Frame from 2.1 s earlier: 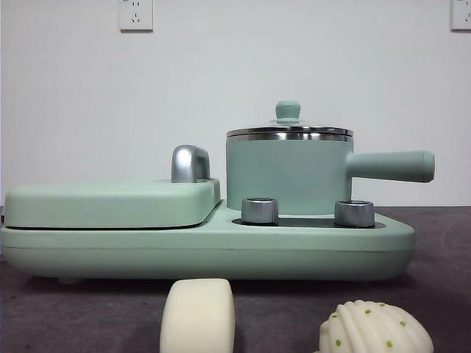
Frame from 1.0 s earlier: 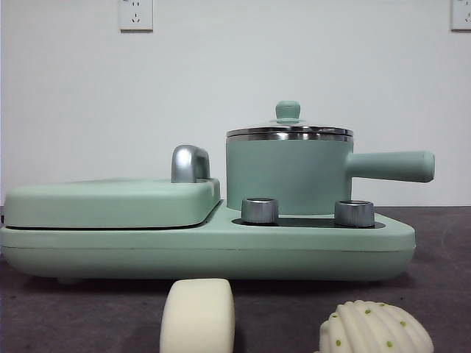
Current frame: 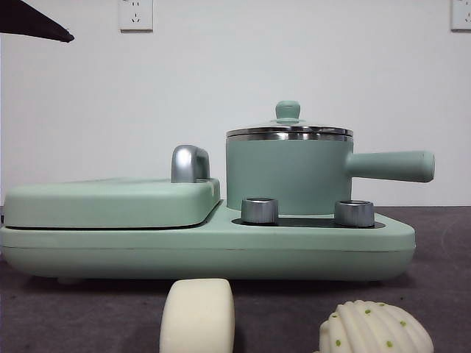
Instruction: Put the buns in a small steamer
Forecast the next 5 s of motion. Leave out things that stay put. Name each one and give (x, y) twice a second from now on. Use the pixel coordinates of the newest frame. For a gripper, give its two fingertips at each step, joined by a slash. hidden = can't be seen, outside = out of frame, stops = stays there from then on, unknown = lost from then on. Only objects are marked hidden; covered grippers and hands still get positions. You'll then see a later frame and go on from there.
glass lid with green knob: (289, 125) (289, 125) (289, 125) (289, 125) (289, 125) (289, 125) (288, 105) (287, 74) (239, 60) (174, 55) (141, 60)
left gripper: (74, 38)/(118, 0) (105, 31)/(152, 0) (165, 52)/(215, 22) (234, 88)/(286, 58) (262, 107)/(311, 88) (271, 118)/(309, 109) (274, 97)/(304, 93) (273, 59)/(300, 57) (227, 44)/(252, 43) (164, 41)/(186, 42) (133, 47)/(154, 49)
right gripper: outside outside outside outside outside outside outside outside (361, 0)/(428, 16) (215, 3)/(312, 56) (138, 152)/(262, 199)

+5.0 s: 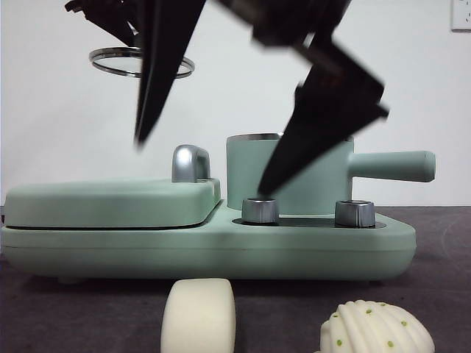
glass lid with green knob: (141, 60) (137, 61) (135, 60) (130, 61) (126, 62) (125, 63) (125, 62) (123, 62) (119, 62) (114, 63) (114, 63)
plain white rectangular bun: (197, 319) (197, 319) (197, 317) (180, 275) (204, 106) (260, 71) (279, 124) hidden hidden hidden hidden
left gripper: (133, 47)/(155, 49) (127, 48)/(149, 49) (126, 48)/(148, 49) (121, 48)/(144, 49) (117, 48)/(140, 50) (116, 49)/(139, 51) (116, 49)/(139, 51) (115, 49)/(137, 51) (111, 49)/(134, 51) (106, 49)/(129, 51) (106, 49)/(129, 51)
right gripper: (138, 146)/(261, 195) (139, 307)/(269, 305) (159, 323)/(239, 320) (153, 265)/(215, 262) (184, 98)/(227, 103) (248, 66)/(277, 69) (266, 128)/(293, 129) (263, 151)/(290, 153) (249, 149)/(299, 155) (238, 126)/(288, 134) (259, 84)/(311, 98)

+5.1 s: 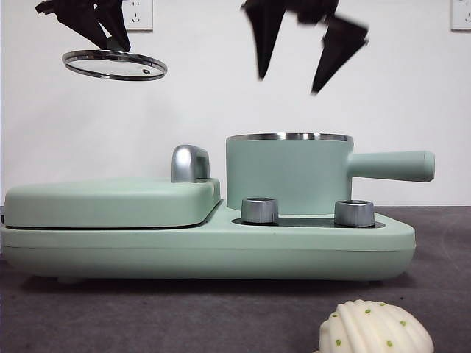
ridged bun with green specks: (375, 332) (375, 332) (375, 332) (375, 332) (375, 332) (378, 332) (365, 282) (336, 184) (309, 77) (307, 101) hidden
right gripper: (261, 79)/(313, 93) (286, 13)/(347, 42) (315, 103)/(391, 122) (323, 295)/(411, 272) (318, 335)/(410, 310) (341, 341)/(412, 319) (344, 296)/(395, 275) (321, 184)/(361, 170) (298, 77)/(327, 72) (298, 123)/(318, 120) (295, 148)/(322, 147)

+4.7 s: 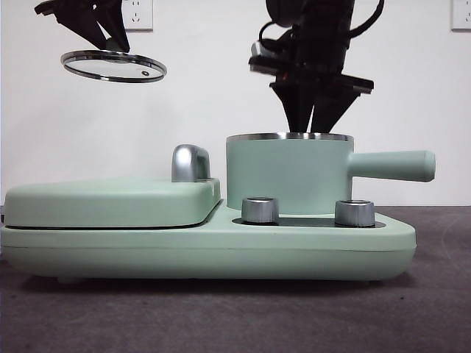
glass lid with green knob: (113, 64) (113, 64) (113, 64) (113, 64) (113, 64) (113, 64) (130, 63) (179, 58) (239, 45) (276, 60) (288, 107)
left gripper: (105, 50)/(128, 52) (105, 50)/(128, 52) (105, 50)/(128, 52) (105, 50)/(128, 52) (105, 50)/(128, 52) (105, 50)/(128, 52) (121, 48)/(144, 50) (167, 38)/(192, 40) (225, 21)/(252, 23) (263, 36)/(291, 37) (275, 90)/(303, 93)
right gripper: (299, 146)/(317, 144) (292, 151)/(326, 150) (280, 151)/(335, 152) (275, 144)/(331, 148) (268, 116)/(325, 123) (279, 64)/(337, 73) outside outside outside outside outside

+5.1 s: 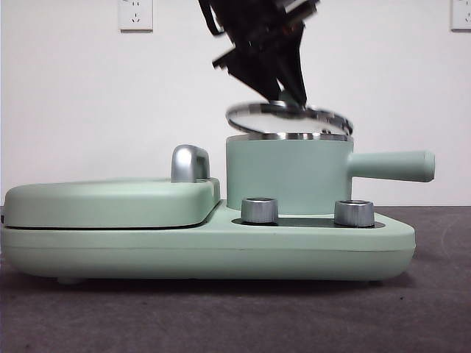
left gripper: (277, 101)/(305, 105) (280, 106)/(309, 107) (276, 115)/(316, 104) outside outside outside outside outside outside outside outside

